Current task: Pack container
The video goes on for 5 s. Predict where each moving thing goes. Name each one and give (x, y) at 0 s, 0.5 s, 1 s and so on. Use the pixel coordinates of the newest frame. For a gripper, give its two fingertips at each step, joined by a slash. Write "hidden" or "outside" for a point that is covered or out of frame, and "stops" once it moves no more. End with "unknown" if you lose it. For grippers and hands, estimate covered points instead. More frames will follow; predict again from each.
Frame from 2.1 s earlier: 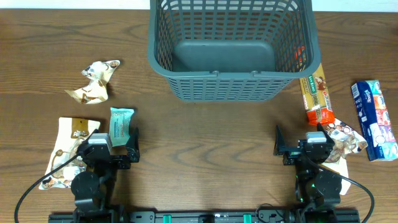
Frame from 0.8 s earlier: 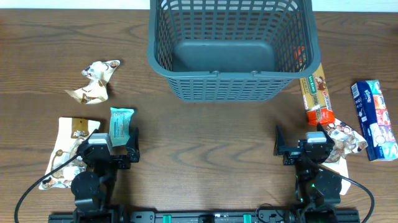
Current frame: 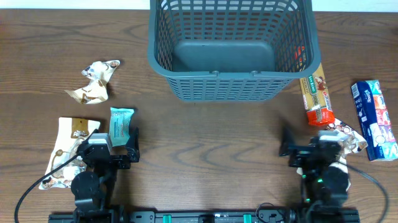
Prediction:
white and brown snack pouch: (333, 156) (333, 156) (333, 156) (333, 156) (333, 156) (333, 156) (331, 156) (327, 155) (330, 147) (355, 101) (341, 62)
robot's right gripper: (289, 128)/(322, 131) (337, 116)/(375, 132) (336, 124)/(369, 144) (328, 132)/(357, 150) (322, 140)/(347, 161) (326, 140)/(350, 160) (325, 143)/(348, 163) (329, 149)/(337, 156) (331, 152)/(332, 152) (364, 103)/(365, 104) (360, 13)/(361, 13)

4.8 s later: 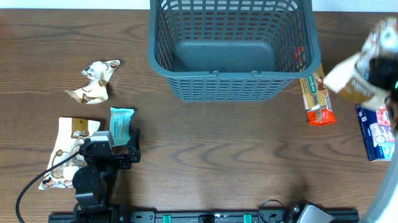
white and brown snack pouch: (368, 67) (311, 55) (253, 44) (237, 49) (236, 56) (237, 58) stops
robot's right gripper: (378, 56)/(379, 56) outside (241, 33)/(241, 33) (231, 59)/(232, 57) (229, 67)/(235, 52) (233, 22)/outside (347, 11)/(383, 9) (329, 47)/(359, 50) (312, 80)/(339, 83) (305, 86)/(332, 89) (303, 90)/(327, 93)

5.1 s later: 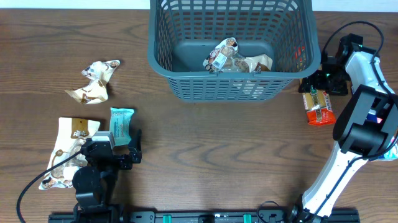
orange-ended spaghetti packet: (314, 86) (315, 84) (327, 57) (331, 15) (264, 26) (244, 30) (234, 56) (233, 74) stops
robot's right gripper: (303, 91)/(328, 94) (313, 91)/(316, 92) (325, 63)/(327, 64) (327, 10)/(330, 9) (273, 26)/(274, 24) (250, 34)/(251, 32) (240, 63)/(240, 61) (238, 70)/(242, 58) (234, 3)/outside (368, 20)/(396, 21) outside

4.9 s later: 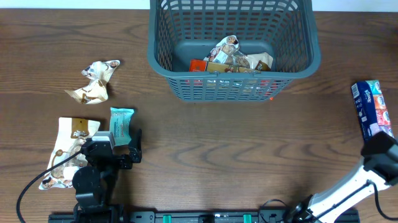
blue Kleenex tissue multipack: (374, 120) (374, 120) (374, 120) (374, 120) (374, 120) (374, 120) (374, 120) (374, 120) (388, 52) (339, 12) (253, 20)
robot's right gripper: outside outside outside outside (381, 110)/outside (363, 113)/(390, 114) (359, 116)/(385, 117) (369, 117)/(374, 117) (381, 58)/(385, 59) outside (233, 16)/(235, 12)

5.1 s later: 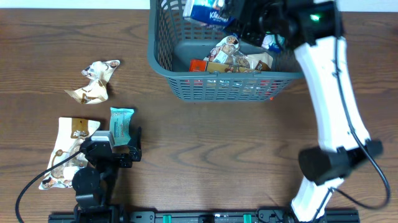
blue Kleenex tissue multipack: (235, 24) (229, 47) (220, 59) stops
robot's left gripper: (103, 128)/(134, 130) (102, 128)/(134, 130) (103, 129)/(135, 130) (100, 136)/(131, 134) (75, 112)/(111, 103) (76, 113)/(114, 108) (89, 112)/(122, 110) (99, 122)/(129, 120) (107, 127)/(135, 124) (114, 128)/(132, 127) (123, 130)/(124, 130)
robot's right gripper: (229, 24)/(231, 19) (223, 54)/(226, 43) (222, 58)/(230, 35) outside (360, 21)/(394, 32) (327, 67)/(354, 78) (316, 72)/(343, 82) stops

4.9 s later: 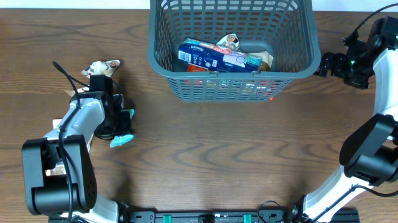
small teal packet: (122, 128) (113, 101) (130, 26) (218, 17) (233, 39) hidden hidden hidden hidden hidden hidden
robot's left gripper: (123, 130)/(124, 130) (113, 102)/(114, 102) (113, 13)/(116, 14) (222, 17)/(224, 19) (214, 31)/(215, 33) (206, 33)/(209, 45) (200, 19)/(210, 50) (74, 6)/(118, 31) (35, 41)/(75, 45) (74, 70)/(102, 71) (78, 72)/(105, 72)

